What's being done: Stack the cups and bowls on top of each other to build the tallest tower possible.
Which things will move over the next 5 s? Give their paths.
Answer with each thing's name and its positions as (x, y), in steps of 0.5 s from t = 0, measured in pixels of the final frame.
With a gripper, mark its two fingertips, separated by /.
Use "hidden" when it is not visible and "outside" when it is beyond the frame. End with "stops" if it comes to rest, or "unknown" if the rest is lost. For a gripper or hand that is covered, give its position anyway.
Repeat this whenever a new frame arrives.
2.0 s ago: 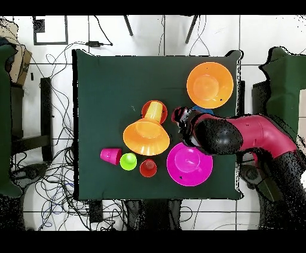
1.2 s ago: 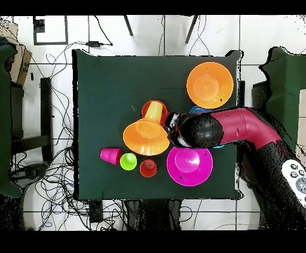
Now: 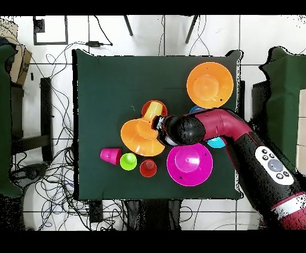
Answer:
gripper: (157, 122)/(166, 125) (148, 118)/(157, 120) (143, 115)/(152, 116) (150, 103)/(159, 104) (159, 96)/(169, 96) (160, 97)/(170, 97) (154, 103)/(164, 103) (150, 107)/(159, 106) (149, 106)/(158, 106) (146, 110)/(156, 109) (145, 115)/(154, 114)

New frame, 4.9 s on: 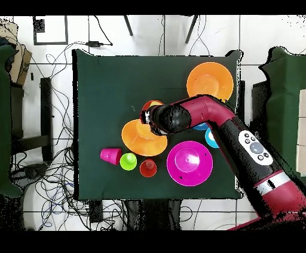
large orange bowl: (144, 137) (144, 137) (144, 137) (144, 137) (143, 139) (142, 140) (142, 140) (141, 142) stops
lime green cup: (128, 161) (128, 161) (128, 161) (128, 161) (128, 164) (127, 165) (127, 165) (127, 167) (129, 174) (134, 177) (138, 177)
gripper: (145, 114)/(154, 113) (151, 114)/(160, 112) (162, 108)/(171, 105) (156, 111)/(165, 109) (150, 115)/(159, 114) (151, 115)/(160, 114) (151, 116)/(159, 115) (148, 120)/(157, 119) (148, 123)/(156, 122) stops

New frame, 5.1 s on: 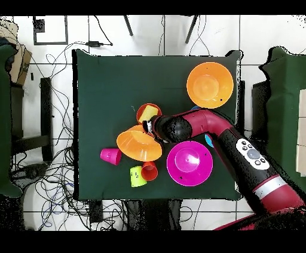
red cup: (149, 171) (151, 172) (153, 173) (155, 174) (158, 183) (156, 186) stops
gripper: (146, 123)/(154, 121) (143, 124)/(152, 122) (139, 127)/(147, 125) (137, 129)/(145, 126) (150, 122)/(158, 118) (167, 114)/(175, 110) (174, 115)/(184, 112) (175, 117)/(184, 115) (163, 119)/(173, 116) (149, 110)/(158, 107) (156, 96)/(165, 94)

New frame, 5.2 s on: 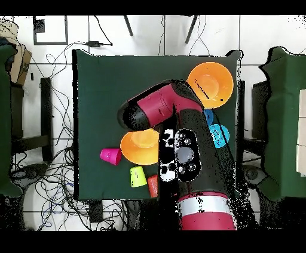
gripper: (164, 94)/(173, 91) (166, 99)/(175, 97) (166, 108)/(175, 107) (167, 111)/(175, 110) (158, 111)/(167, 111) (149, 110)/(157, 110) (145, 110)/(153, 109) (146, 110)/(153, 110) (145, 112)/(153, 112) (142, 113)/(150, 114) (140, 112)/(148, 113)

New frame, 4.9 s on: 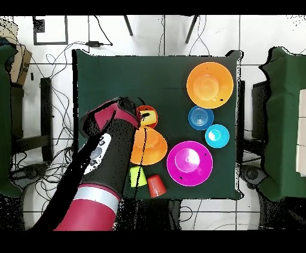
gripper: (141, 112)/(149, 113) (136, 112)/(144, 113) (137, 116)/(145, 116) (143, 117)/(151, 118) (146, 117)/(154, 117) (149, 117)/(157, 117) (160, 115)/(168, 117) (168, 111)/(176, 114) (165, 107)/(174, 110) (159, 105)/(168, 108) (162, 103)/(171, 107)

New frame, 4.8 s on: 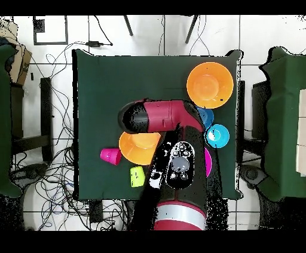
gripper: (160, 104)/(169, 108) (160, 100)/(170, 104) (159, 100)/(169, 105) (168, 107)/(177, 112) (162, 117)/(172, 120) (145, 119)/(155, 121) (140, 121)/(150, 120) (142, 123)/(152, 120) (138, 126)/(147, 121) (143, 123)/(152, 118) (156, 120)/(165, 116)

